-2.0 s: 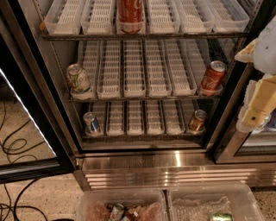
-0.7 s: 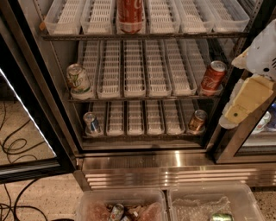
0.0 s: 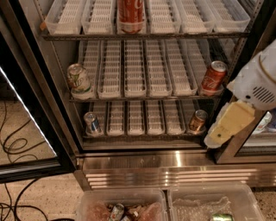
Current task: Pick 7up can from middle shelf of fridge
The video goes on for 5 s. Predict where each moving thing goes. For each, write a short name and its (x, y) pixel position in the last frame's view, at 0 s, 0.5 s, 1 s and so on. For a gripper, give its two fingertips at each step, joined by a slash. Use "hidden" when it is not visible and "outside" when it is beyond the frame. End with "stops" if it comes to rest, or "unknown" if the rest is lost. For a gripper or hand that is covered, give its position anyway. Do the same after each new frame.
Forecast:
robot gripper with yellow fingers: (209, 144)/(228, 86) (194, 159)/(214, 106) (188, 162)/(209, 112) (179, 157)/(210, 116) (166, 151)/(208, 121) (165, 148)/(208, 121) (157, 139)/(202, 118) (153, 137)/(199, 118) (137, 132)/(186, 117) (135, 124)/(184, 110) (124, 120)/(172, 106)

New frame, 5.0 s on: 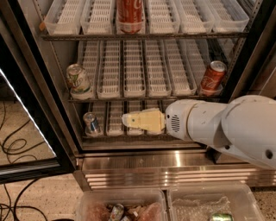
robot gripper with yellow fingers: (124, 120)/(172, 106) (121, 115)/(168, 102) (116, 112)/(163, 98) (122, 109)/(170, 97) (137, 99)/(188, 92) (134, 103)/(186, 94) (131, 106)/(184, 95) (133, 99)/(190, 90) (129, 96)/(187, 88) (112, 82)/(167, 77) (107, 76)/(160, 72)

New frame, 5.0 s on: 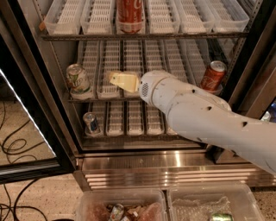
robot gripper with yellow fingers: (107, 76)/(160, 72) (86, 81)/(137, 70) (74, 92)/(124, 73) (72, 90)/(123, 71) (66, 90)/(117, 71) (62, 90)/(110, 71) (57, 86)/(103, 66) (58, 84)/(99, 66) (61, 80)/(94, 68) (64, 77)/(90, 70) (65, 77)/(91, 70)

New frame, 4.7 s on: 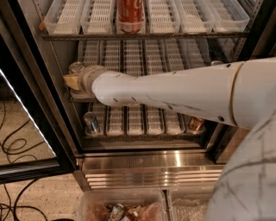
white and green 7up can: (81, 79) (81, 79) (83, 77) (84, 75) (85, 72) (89, 76) (98, 87) (106, 94) (111, 97) (117, 112) (125, 111)
robot gripper with yellow fingers: (64, 77)/(90, 70) (65, 77)/(91, 70) (66, 75)/(92, 68) (67, 73)/(94, 65) (68, 70)/(95, 62) (73, 75)/(99, 65) (83, 86)/(109, 75) (91, 92)/(117, 81) (96, 95)/(122, 85) (100, 108)/(131, 99) (110, 108)/(139, 99)

